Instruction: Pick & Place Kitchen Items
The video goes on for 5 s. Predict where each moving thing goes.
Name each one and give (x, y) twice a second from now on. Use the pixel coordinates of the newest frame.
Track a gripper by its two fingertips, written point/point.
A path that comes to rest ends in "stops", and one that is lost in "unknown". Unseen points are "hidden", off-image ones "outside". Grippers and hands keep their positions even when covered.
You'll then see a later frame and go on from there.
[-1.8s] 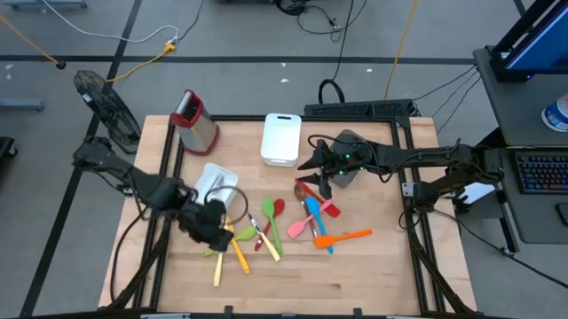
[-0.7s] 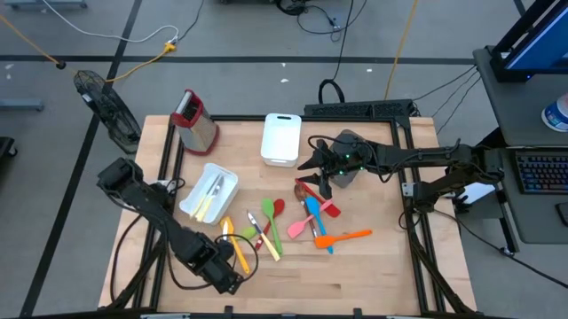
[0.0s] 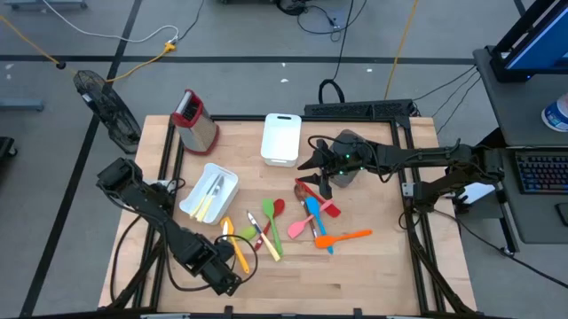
cream-handled knife: (221, 254) (221, 254) (221, 254) (222, 254) (223, 254) (225, 256) (223, 244) (217, 223) (211, 208) (206, 199) (203, 195)
robot's left gripper: (215, 276)/(227, 284) (212, 276)/(225, 281) (210, 278)/(223, 281) (207, 277)/(216, 279) (214, 279)/(217, 280) (221, 279)/(224, 279) (232, 274)/(235, 275) (232, 250)/(235, 250) (192, 232)/(196, 233) (185, 224)/(189, 225) (187, 219)/(190, 221)

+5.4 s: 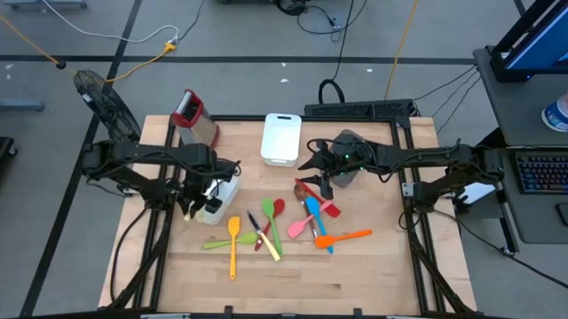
robot's left gripper: (185, 217)/(188, 218) (185, 213)/(190, 216) (183, 211)/(192, 215) (194, 190)/(203, 193) (237, 177)/(242, 182) (251, 212)/(256, 216) (255, 245)/(263, 245) (269, 253)/(276, 249) stops
robot's right gripper: (299, 179)/(298, 170) (300, 180)/(300, 171) (300, 181)/(300, 171) (300, 181)/(300, 171) (300, 181)/(300, 172) (300, 181)/(300, 172) (300, 181)/(300, 171) (304, 177)/(303, 166) (323, 177)/(322, 166) (329, 180)/(329, 169) (329, 180)/(329, 170)

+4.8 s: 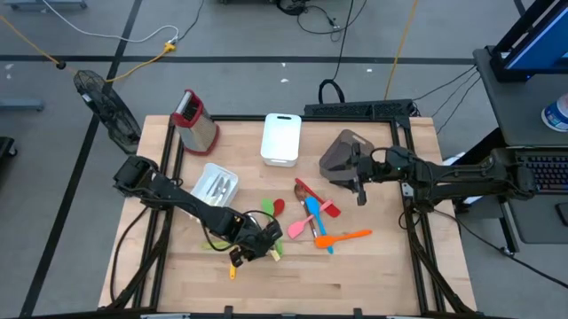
cream-handled knife: (264, 237) (264, 237) (263, 236) (264, 236) (261, 237) (270, 237) (255, 223) (241, 208) (224, 206) (206, 207) (198, 204)
robot's left gripper: (267, 254)/(274, 249) (266, 250)/(274, 245) (269, 261)/(277, 256) (267, 260)/(275, 256) (270, 257)/(273, 256) (281, 260)/(284, 258) (296, 260)/(299, 259) (270, 228)/(273, 227) (210, 230)/(214, 229) (191, 229)/(195, 229) (187, 225)/(191, 226)

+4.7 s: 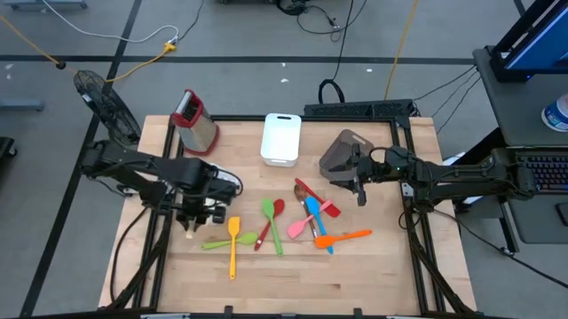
cream-handled knife: (199, 207) (198, 201) (200, 195) stops
robot's left gripper: (186, 231)/(190, 231) (186, 224)/(190, 225) (189, 215)/(192, 216) (193, 213)/(196, 214) (189, 210)/(198, 214) (200, 200)/(214, 203) (249, 217)/(262, 218) (247, 254)/(261, 253) (231, 263)/(244, 265) (224, 257)/(237, 259) (223, 255)/(236, 256)

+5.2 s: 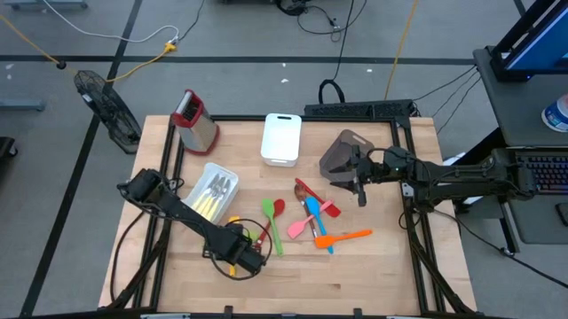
yellow spatula: (233, 246) (232, 244) (237, 239) (260, 223) (287, 196) (300, 175) (300, 159) (298, 148) (296, 142) (293, 140) (297, 132)
robot's left gripper: (226, 255)/(236, 256) (232, 256)/(233, 256) (233, 251)/(234, 251) (263, 232)/(263, 232) (296, 200)/(297, 200) (304, 186)/(304, 186) (304, 168)/(305, 168) (303, 159)/(303, 159) (302, 155)/(302, 155) (302, 154)/(302, 154) (302, 157)/(306, 157)
robot's right gripper: (330, 182)/(329, 172) (330, 182)/(329, 172) (330, 182)/(329, 172) (330, 181)/(329, 171) (329, 192)/(326, 186) (318, 184)/(313, 175) (310, 184)/(304, 175) (301, 180)/(300, 168) (297, 174)/(300, 162) (299, 168)/(299, 167) (300, 165)/(300, 164)

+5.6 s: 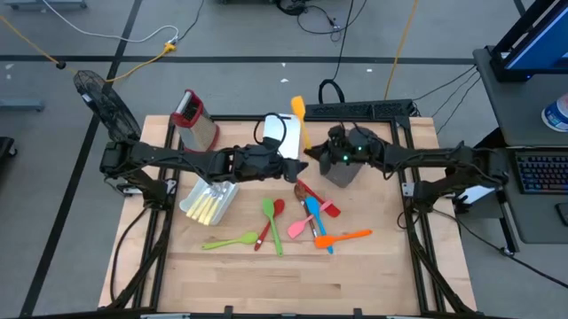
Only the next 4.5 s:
yellow spatula: (303, 122) (315, 130) (329, 141) (340, 150) (343, 155) (347, 154) (345, 154) (342, 157) (339, 157) (335, 162)
robot's left gripper: (300, 160)/(308, 163) (282, 159)/(292, 165) (278, 145)/(285, 153) (275, 136)/(282, 145) stops
robot's right gripper: (304, 151)/(305, 150) (321, 143)/(322, 143) (335, 151)/(335, 152) (328, 161)/(328, 162) (332, 164)/(332, 165) (334, 159)/(334, 161) (332, 161)/(332, 163) (331, 159)/(331, 163) (329, 154)/(327, 161) (335, 143)/(330, 149)

